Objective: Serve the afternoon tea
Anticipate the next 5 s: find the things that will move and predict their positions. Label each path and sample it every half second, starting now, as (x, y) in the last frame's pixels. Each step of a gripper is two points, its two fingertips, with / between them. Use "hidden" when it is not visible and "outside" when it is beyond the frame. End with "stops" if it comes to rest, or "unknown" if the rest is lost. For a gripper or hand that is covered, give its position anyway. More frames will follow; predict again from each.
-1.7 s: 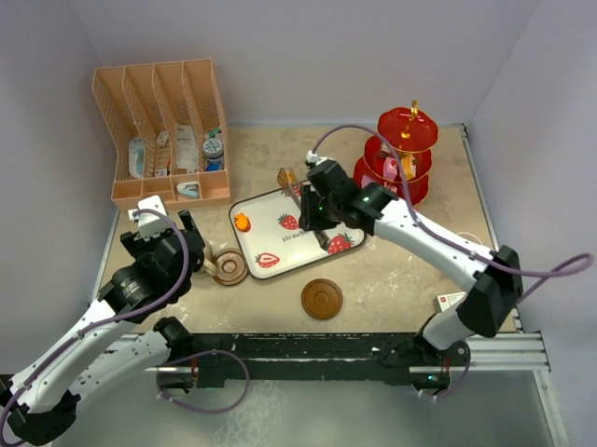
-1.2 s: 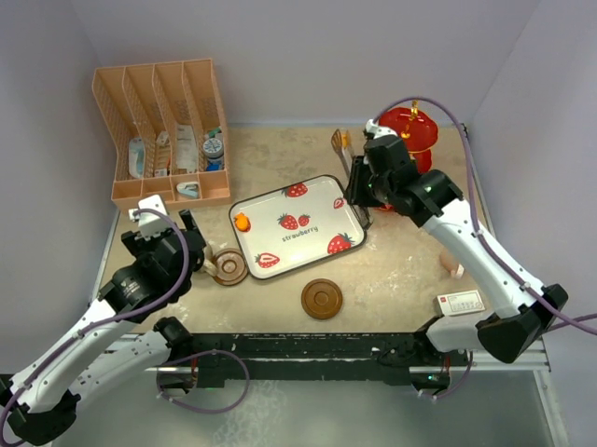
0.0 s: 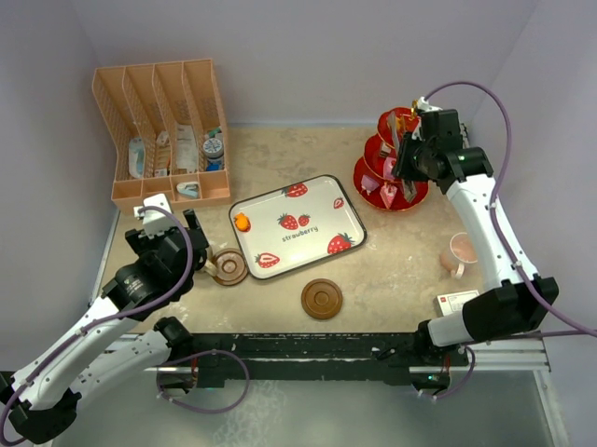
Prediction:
metal tongs: (402, 156) (403, 158) (403, 159) (404, 160) (396, 155) (357, 170) (297, 220) (273, 238) (262, 240) stops
robot's right gripper: (395, 171)/(403, 172) (394, 172)/(404, 173) (394, 174)/(405, 175) (395, 174)/(407, 175) (392, 167)/(402, 168) (350, 187)/(359, 186) (298, 234)/(308, 231) (266, 260)/(276, 255) (259, 255)/(270, 250) (260, 253)/(271, 249) (265, 255)/(274, 250)

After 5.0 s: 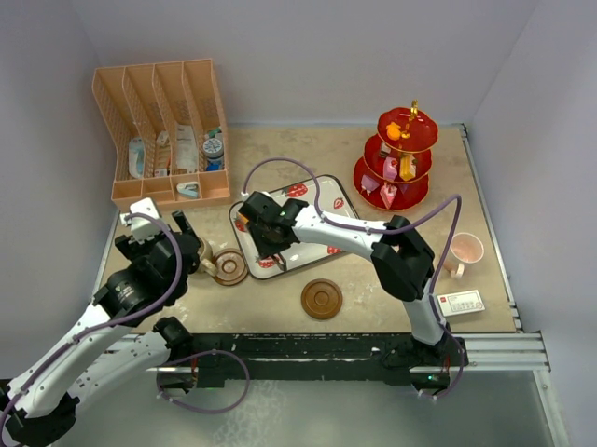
metal tongs: (263, 242) (275, 245) (287, 248) (299, 250) (300, 251) (302, 250) (312, 243) (312, 245) (311, 243) (317, 245) (319, 251)
orange fish-shaped pastry: (244, 221) (257, 224) (270, 226) (282, 229) (283, 230) (285, 230) (294, 223) (299, 226) (302, 224) stops
robot's right gripper: (265, 254)/(274, 251) (289, 261)/(296, 258) (300, 267)/(310, 264) (298, 265)/(309, 261) (301, 265)/(312, 261) (306, 263)/(312, 261) (312, 255)/(319, 252) (311, 256)/(323, 253) (306, 257)/(317, 254) (315, 260)/(327, 257) (316, 264)/(328, 261)

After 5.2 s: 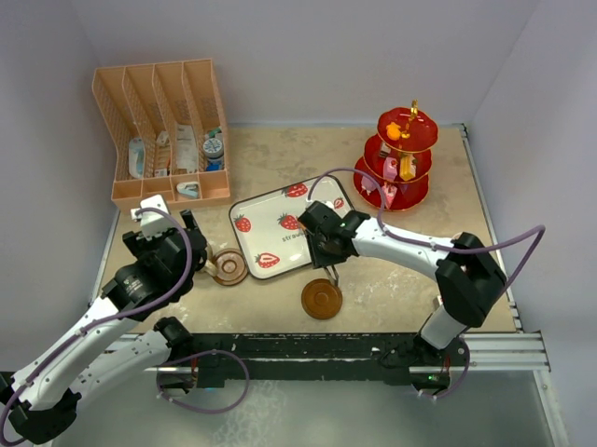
metal tongs: (319, 252) (319, 249) (360, 213) (401, 177) (414, 167) (417, 164) (421, 161) (432, 159) (405, 178) (334, 226) (322, 226)
orange fish-shaped pastry: (305, 226) (305, 224) (351, 182) (397, 140) (412, 130) (417, 130) stops
robot's right gripper: (317, 265)/(328, 263) (319, 261)/(328, 259) (335, 225)/(344, 224) (394, 186)/(404, 187) (416, 184)/(425, 187) (414, 177)/(423, 179) (415, 173)/(429, 176) (424, 170)/(437, 173) (393, 196)/(404, 197) (327, 245)/(336, 244) (312, 236)/(320, 239)

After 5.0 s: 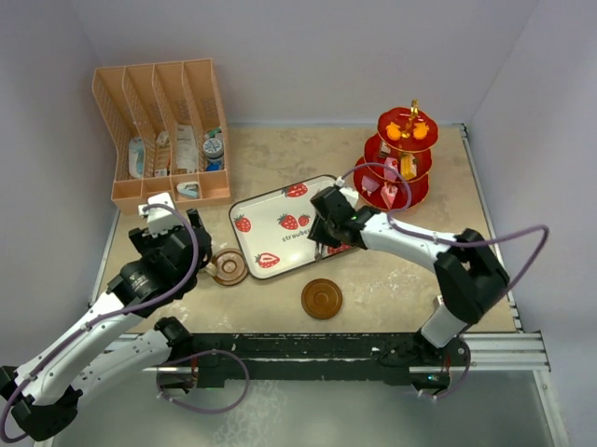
metal tongs: (322, 226) (311, 231) (305, 234) (305, 233) (303, 230) (297, 222) (291, 213) stops
white strawberry tray: (298, 226) (298, 226) (298, 226) (298, 226) (295, 224) (286, 217) (276, 213) stops
round wooden coaster: (322, 299) (322, 299) (322, 299) (322, 299) (322, 299) (322, 299) (322, 299) (322, 299) (321, 298) (326, 288) (338, 270)
robot's right gripper: (310, 236)/(319, 240) (298, 242)/(309, 246) (290, 241)/(311, 248) (319, 233)/(341, 244) (324, 244)/(344, 258) (309, 212)/(329, 225) (312, 203)/(335, 209) (312, 299)/(335, 296) (317, 314)/(342, 310) (297, 311)/(321, 306) (319, 275)/(338, 275)

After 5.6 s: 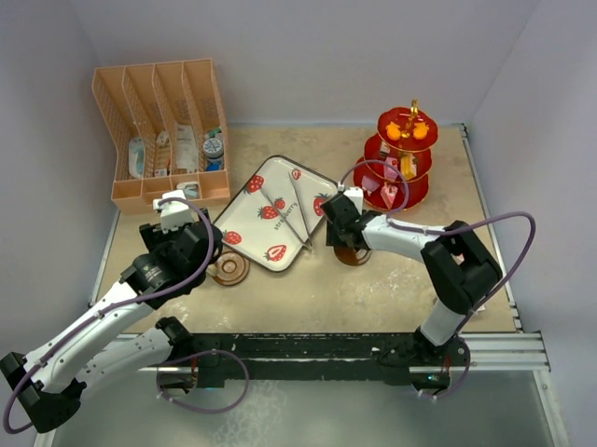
round wooden coaster: (229, 266) (229, 266) (229, 266) (229, 266) (229, 266) (229, 266) (236, 271) (255, 282) (287, 291) (298, 285) (298, 285)
robot's left gripper: (166, 236)/(200, 226) (162, 236)/(196, 226) (147, 239)/(180, 223) (138, 242)/(170, 223) (137, 242)/(168, 223) (132, 244)/(163, 223) stops
robot's right gripper: (335, 238)/(353, 239) (289, 246)/(310, 247) (234, 271)/(255, 277) (227, 270)/(247, 276) (232, 268)/(251, 276) (235, 266)/(254, 272) (242, 266)/(261, 269) (267, 285)/(287, 288) (304, 293)/(324, 297) (312, 268)/(330, 276) (314, 269)/(331, 276)

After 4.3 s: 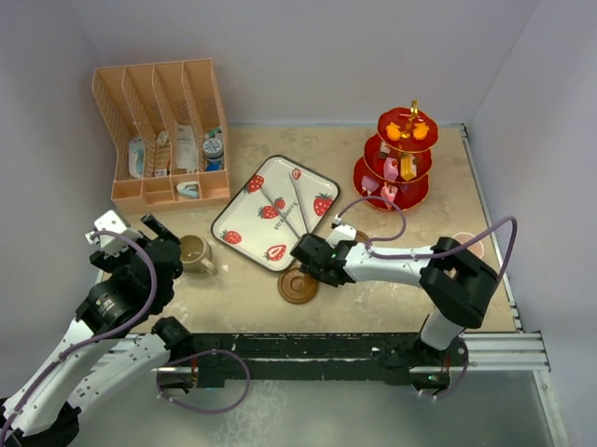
metal tongs: (291, 213) (291, 213) (291, 213) (291, 213) (291, 213) (291, 213) (292, 211) (297, 198) stops
round wooden coaster: (353, 248) (353, 248) (353, 248) (353, 248) (353, 248) (353, 247) (355, 246) hidden (370, 246) stops
round wooden coaster: (298, 285) (298, 285) (298, 285) (298, 285) (298, 286) (301, 282) (323, 258) (347, 243) (366, 243) (383, 242) (400, 241)
robot's right gripper: (312, 273)/(330, 281) (314, 263)/(330, 273) (283, 311)/(304, 307) (273, 301)/(296, 295) (272, 288)/(292, 282) (286, 278)/(306, 277) (313, 248)/(331, 253) (335, 231)/(353, 240) (359, 233)/(376, 243) (385, 234)/(404, 247) (411, 235)/(424, 249)

